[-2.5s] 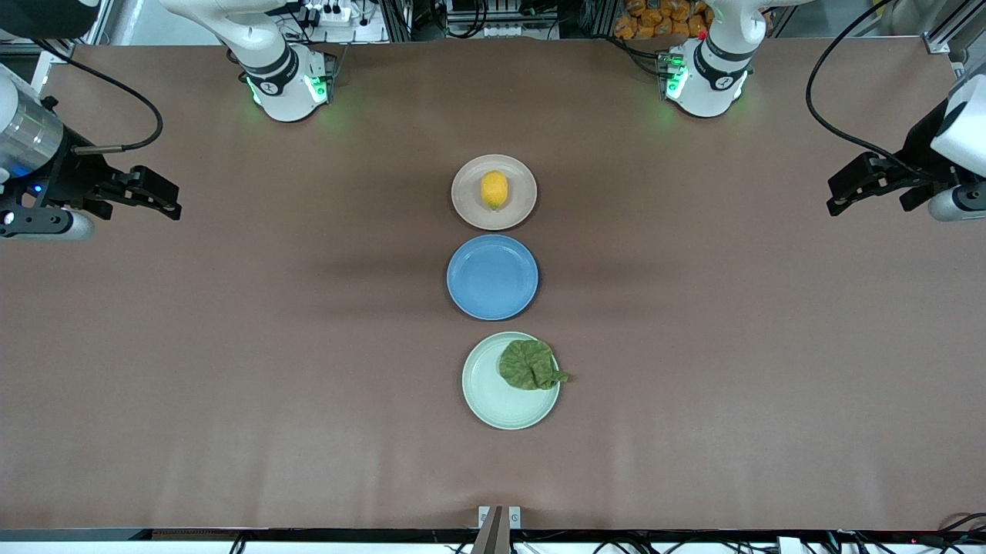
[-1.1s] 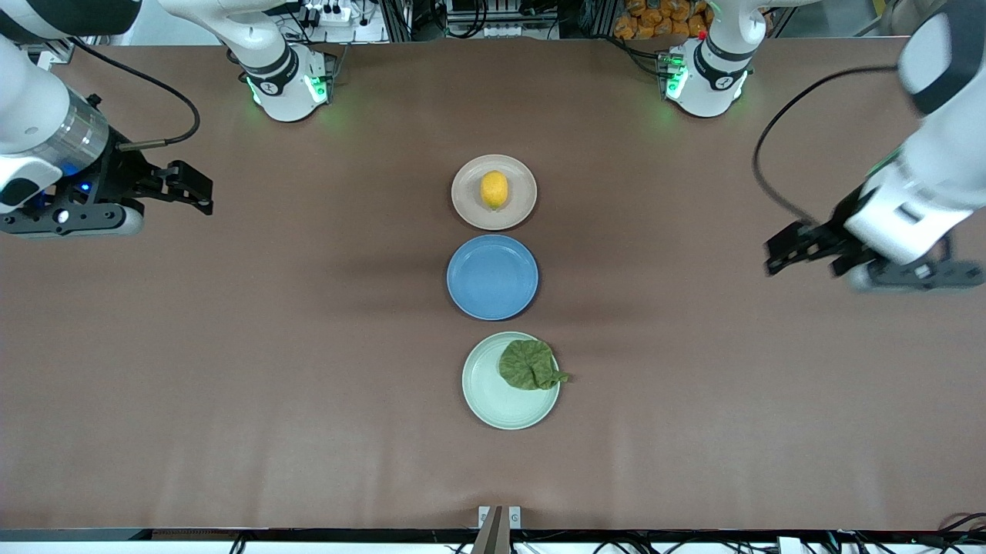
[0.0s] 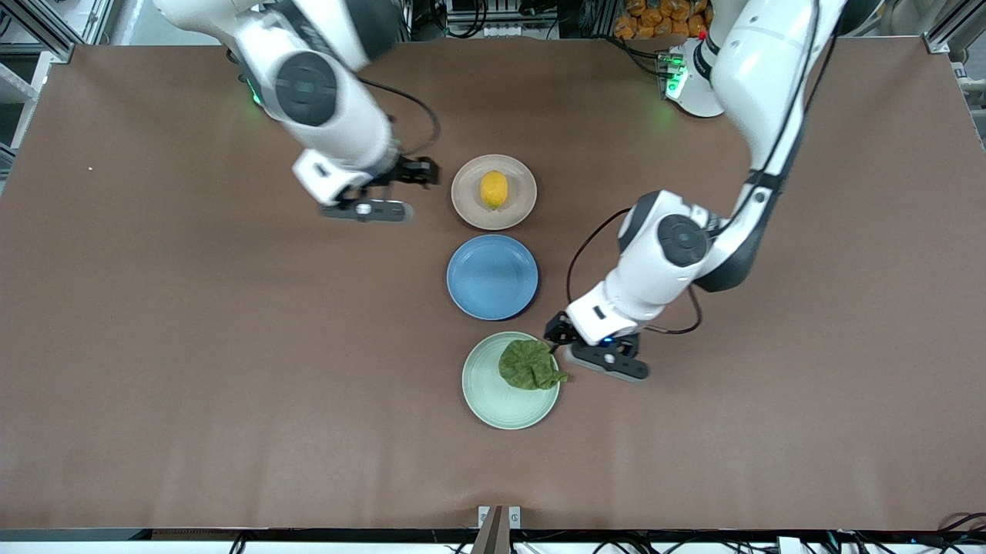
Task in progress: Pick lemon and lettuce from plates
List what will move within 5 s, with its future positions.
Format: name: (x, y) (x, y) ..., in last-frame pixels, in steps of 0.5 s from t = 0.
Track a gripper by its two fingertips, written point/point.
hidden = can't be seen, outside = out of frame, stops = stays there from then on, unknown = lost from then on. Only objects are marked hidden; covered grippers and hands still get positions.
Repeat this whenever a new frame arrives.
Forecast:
yellow lemon: (495, 189) (495, 189) (495, 189) (495, 189) (495, 189) (495, 189) (472, 206) (425, 240) (360, 271) (308, 278) (298, 282)
green lettuce leaf: (530, 365) (530, 365) (530, 365) (530, 365) (528, 365) (525, 365) (552, 368) (612, 372) (664, 366) (662, 346) (665, 341)
robot's left gripper: (554, 352)/(599, 366) (520, 352)/(560, 374) (512, 355)/(548, 378) (510, 354)/(546, 376) (507, 352)/(540, 373) (511, 357)/(531, 370) (520, 362)/(521, 363) (575, 370)/(577, 371) (677, 361)/(679, 362) (665, 342)/(667, 342) (671, 342)/(672, 341)
robot's right gripper: (373, 180)/(424, 182) (450, 180)/(494, 186) (473, 186)/(513, 192) (471, 190)/(509, 195) (475, 193)/(512, 197) (482, 192)/(507, 195) (478, 193)/(504, 197) (440, 229)/(468, 232) (343, 279)/(371, 279) (296, 285)/(321, 282) (285, 288)/(309, 284)

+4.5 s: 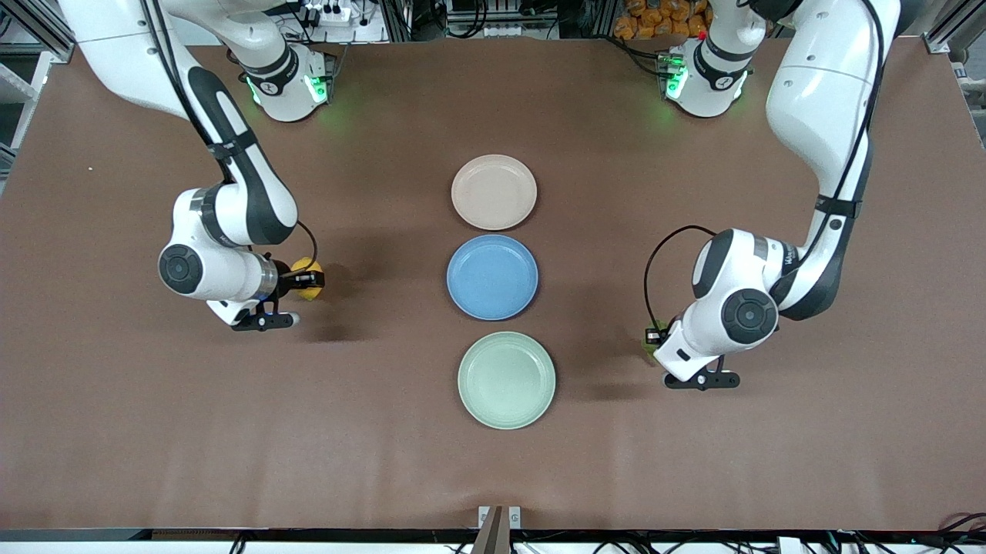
green lettuce leaf: (661, 345) (666, 342) (682, 349) (683, 355) (672, 357) (662, 360) stops
robot's left gripper: (665, 341)/(666, 341) (673, 342)/(675, 342) (690, 348)/(692, 348) (704, 358)/(737, 355) (733, 340)/(785, 336) (769, 325)/(827, 318) (797, 294)/(862, 290) (831, 240)/(900, 238) (835, 225)/(905, 224) stops
robot's right gripper: (295, 285)/(320, 282) (284, 288)/(308, 284) (276, 289)/(308, 284) (246, 287)/(285, 279) (170, 286)/(218, 279) (119, 250)/(174, 247) (123, 229)/(180, 228) (106, 229)/(165, 229) stops

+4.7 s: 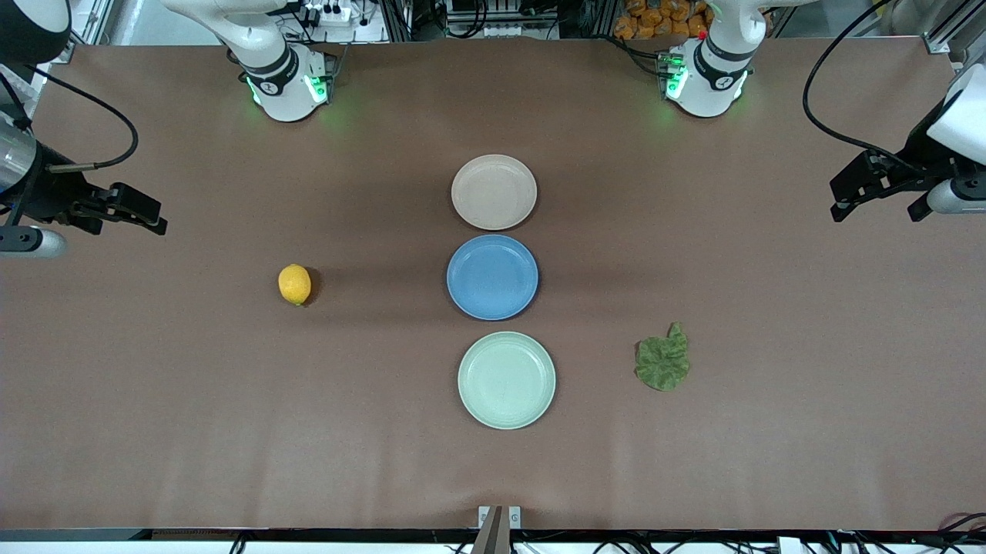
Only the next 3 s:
robot's left gripper: (837, 218)/(907, 217) (831, 220)/(901, 220) (826, 220)/(896, 220) (822, 217)/(891, 217) (818, 215)/(885, 217) (815, 215)/(882, 216) unknown

